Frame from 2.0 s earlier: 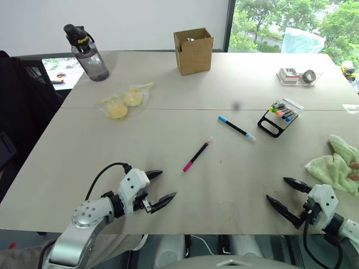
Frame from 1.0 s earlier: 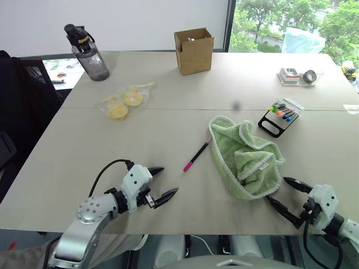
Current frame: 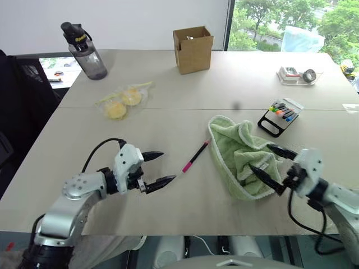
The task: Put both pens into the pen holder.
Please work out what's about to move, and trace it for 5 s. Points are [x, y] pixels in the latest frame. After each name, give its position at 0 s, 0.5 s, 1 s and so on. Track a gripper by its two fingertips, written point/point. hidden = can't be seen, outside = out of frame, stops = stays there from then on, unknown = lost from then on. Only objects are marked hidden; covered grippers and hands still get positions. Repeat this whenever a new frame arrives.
green towel: [246, 159] [277, 156] [316, 152] [347, 156] [333, 149] [328, 146] stops
pink and black pen: [197, 154] [197, 154] [197, 154] [197, 154] [197, 154] [198, 154] [198, 155] [198, 155] [213, 138] [223, 136] [225, 138]
left gripper: [164, 153]/[176, 176] [170, 145]/[180, 170] [176, 137]/[186, 163] [183, 130]/[192, 157] [184, 136]/[194, 160] [188, 142]/[199, 161] [192, 150]/[198, 160] [195, 157]/[197, 160] [211, 142]/[212, 145] [217, 142]/[219, 145] [218, 144]/[220, 148]
right gripper: [266, 145]/[248, 164] outside outside outside [354, 114]/[343, 117] [330, 132]/[318, 139] [307, 153]/[295, 163] [287, 165]/[275, 179] [259, 138]/[251, 144] [240, 120]/[235, 127] [232, 117]/[229, 120]

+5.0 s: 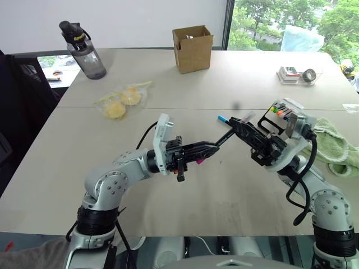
pink and black pen: [225, 138] [238, 120] [287, 104] [286, 109] [283, 111] stops
blue and black pen: [236, 128] [236, 128] [236, 128] [236, 128] [236, 128] [236, 128] [235, 128] [232, 127] [226, 128] [220, 129] [208, 135]
left gripper: [218, 144]/[220, 148] [208, 130]/[214, 138] [213, 123]/[219, 134] [213, 114]/[220, 127] [214, 113]/[222, 126] [208, 120]/[215, 132] [195, 130]/[202, 142] [195, 125]/[201, 136] [202, 116]/[208, 123] [209, 106]/[214, 110] [215, 106]/[218, 108]
right gripper: [232, 117]/[229, 120] [242, 103]/[238, 106] [277, 89]/[271, 95] [284, 95]/[278, 101] [280, 91]/[265, 110] [273, 94]/[253, 116] [250, 119]/[239, 131] [243, 132]/[239, 136] [238, 136]/[234, 140] [232, 140]/[229, 143] [227, 137]/[221, 147]

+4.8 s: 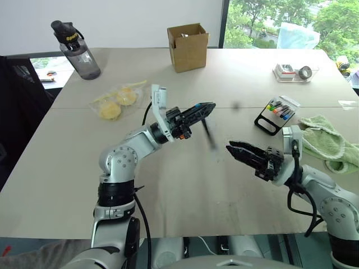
blue and black pen: [208, 131] [208, 140] [206, 146] [209, 147] [216, 144] [241, 129] [265, 113] [275, 109] [280, 110] [283, 110] [283, 110]
left gripper: [213, 103]/[216, 105] [217, 111]/[220, 113] [221, 122]/[223, 124] [225, 122]/[227, 124] [225, 121]/[228, 125] [219, 121]/[225, 131] [212, 120]/[221, 136] [211, 119]/[221, 136] [212, 119]/[222, 137] [206, 119]/[217, 136] [190, 125]/[202, 140]
right gripper: [229, 141]/[225, 146] [224, 132]/[213, 148] [209, 143]/[207, 146] [204, 143]/[201, 146] [206, 139]/[203, 143] [231, 121]/[227, 126] [256, 103]/[252, 108] [269, 93]/[259, 102] [279, 86]/[260, 102] [277, 102]/[255, 122] [263, 148]/[248, 167]

